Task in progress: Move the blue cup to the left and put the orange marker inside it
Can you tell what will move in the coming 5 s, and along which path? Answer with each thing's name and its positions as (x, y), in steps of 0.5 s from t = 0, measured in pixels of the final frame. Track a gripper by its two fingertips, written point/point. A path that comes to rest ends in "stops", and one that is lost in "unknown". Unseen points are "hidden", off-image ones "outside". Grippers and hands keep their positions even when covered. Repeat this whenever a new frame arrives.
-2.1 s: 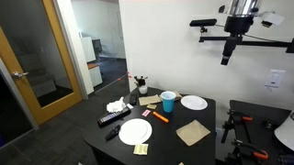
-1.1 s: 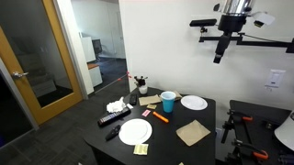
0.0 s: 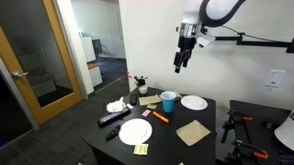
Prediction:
gripper: (184, 67)/(177, 72) (178, 74)/(171, 79) (177, 81)/(171, 87) (175, 87)/(170, 94) (171, 90)/(166, 97) (168, 92)/(163, 99) (168, 92)/(163, 99) (167, 93)/(162, 100) (167, 96)/(162, 103) (167, 100)/(162, 106) (166, 104)/(164, 106)

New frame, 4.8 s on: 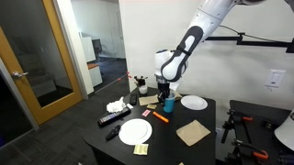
blue plastic cup: (168, 101) (166, 101) (165, 102) (163, 103) (161, 105) (160, 113) (163, 120) (165, 124) (165, 126) stops
gripper: (166, 102)/(163, 106) (164, 104)/(164, 104) (163, 103)/(162, 104) (160, 103)/(160, 104) (159, 109)/(159, 109) (158, 117)/(158, 117) (162, 124)/(162, 124) (165, 129)/(165, 130) (165, 130)/(165, 132) (163, 125)/(163, 134) (162, 116)/(163, 130)

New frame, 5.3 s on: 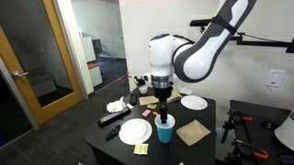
gripper: (162, 109)/(164, 122) (160, 94)/(156, 104) (160, 82)/(154, 89) (164, 88)/(156, 94) (167, 97)/(159, 103) (167, 103)/(158, 109) (166, 106)/(157, 111) (164, 107)/(154, 113) (163, 109)/(154, 114) (163, 110)/(154, 115) (162, 113)/(156, 116)

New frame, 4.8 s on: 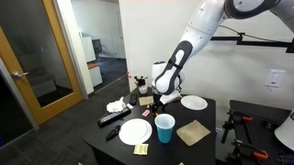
orange marker: (161, 117) (161, 117) (162, 112) (164, 105) (166, 99) (166, 90) (165, 86) (165, 89) (163, 95) (157, 97) (151, 98)
gripper: (163, 111)/(155, 116) (161, 114)/(158, 116) (160, 115)/(158, 116) (162, 108)/(160, 110) (164, 98)/(163, 100) (163, 90)/(162, 91) (162, 86)/(161, 88) (162, 88)/(161, 89) (160, 96)/(160, 97) (152, 98)/(152, 99) (146, 98)/(147, 99)

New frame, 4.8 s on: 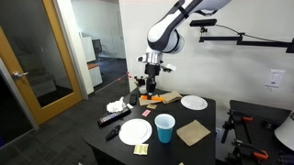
orange marker: (152, 98) (149, 98) (146, 97) (151, 96) (155, 94) (159, 94) (163, 96) (166, 98) (167, 100) (167, 103) (166, 106)
gripper: (148, 98)/(149, 99) (144, 98)/(145, 99) (142, 98)/(145, 98) (147, 96)/(151, 96) (153, 93)/(157, 93) (156, 94)/(160, 94) (162, 95)/(166, 95) (162, 97)/(166, 97) (165, 99)/(169, 99) (166, 105)/(171, 105) (161, 104)/(166, 105)

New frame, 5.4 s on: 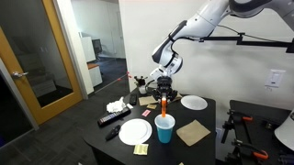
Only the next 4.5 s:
orange marker: (164, 108) (164, 111) (165, 115) (165, 120) (164, 124) (166, 128) stops
gripper: (162, 107)/(166, 107) (162, 109)/(166, 109) (163, 115)/(167, 115) (164, 120)/(170, 120) (158, 119)/(174, 118) (156, 118)/(174, 118) (154, 111)/(173, 111) (152, 100)/(172, 101) (150, 90)/(170, 90) (150, 88)/(171, 88)

